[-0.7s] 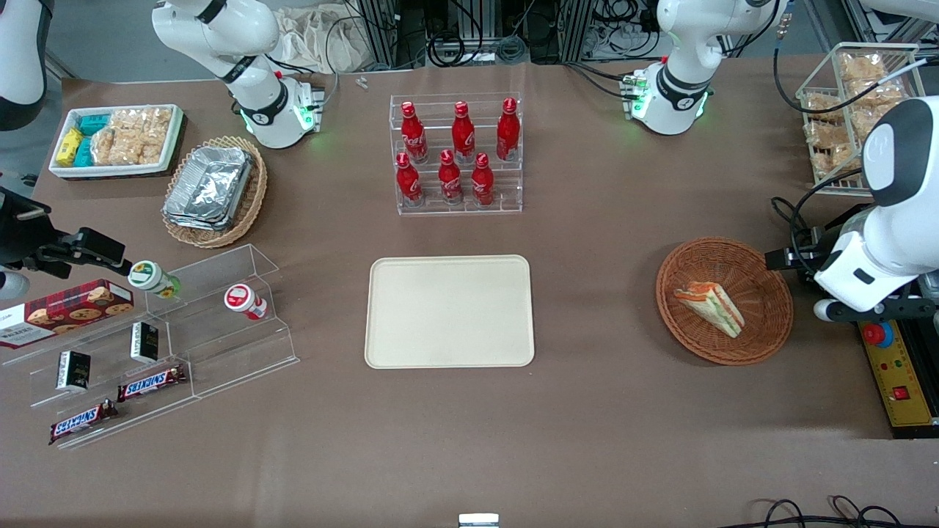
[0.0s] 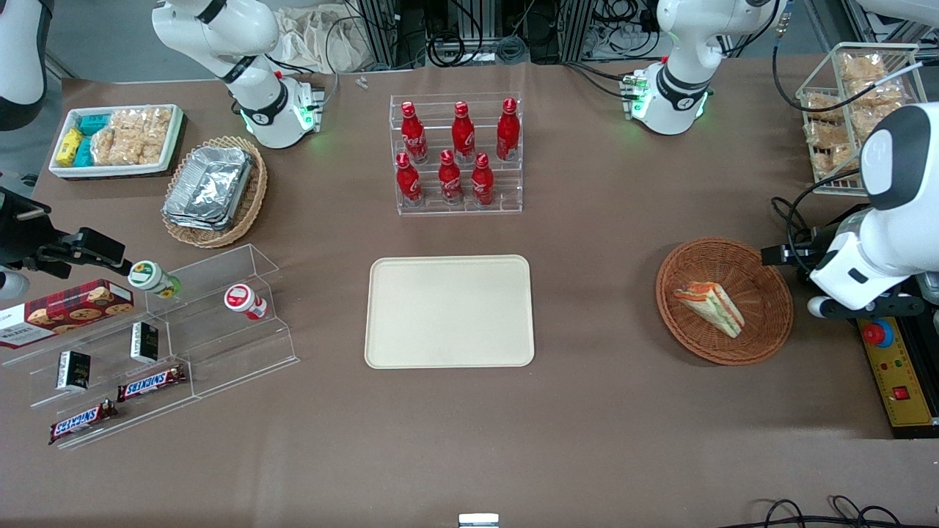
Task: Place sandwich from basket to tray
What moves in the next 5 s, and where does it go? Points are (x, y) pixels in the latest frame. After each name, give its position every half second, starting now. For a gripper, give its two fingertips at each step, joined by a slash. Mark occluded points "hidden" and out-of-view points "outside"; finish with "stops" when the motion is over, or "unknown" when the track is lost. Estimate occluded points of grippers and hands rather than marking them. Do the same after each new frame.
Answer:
wrapped triangular sandwich: (712, 307) (712, 307) (712, 307) (712, 307) (712, 307) (714, 308) (725, 303) (726, 280) (686, 266) (595, 269) (547, 280)
gripper: (768, 261)/(823, 257) (758, 269)/(805, 261) (727, 294)/(764, 276) (711, 311)/(741, 288) (704, 314)/(730, 293) (713, 318)/(723, 308) (733, 312)/(741, 305) (736, 286)/(745, 278) (684, 270)/(700, 263) (583, 256)/(592, 255) (516, 271)/(522, 271)

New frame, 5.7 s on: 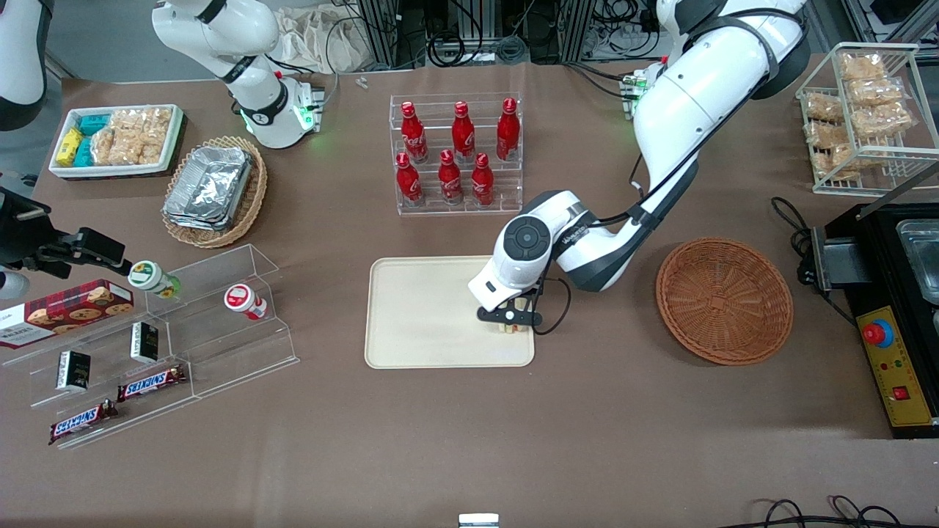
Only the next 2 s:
gripper: (504, 297)/(510, 297) (494, 301)/(521, 304) (521, 291)/(565, 291) (596, 273)/(646, 277) (685, 269)/(740, 276)

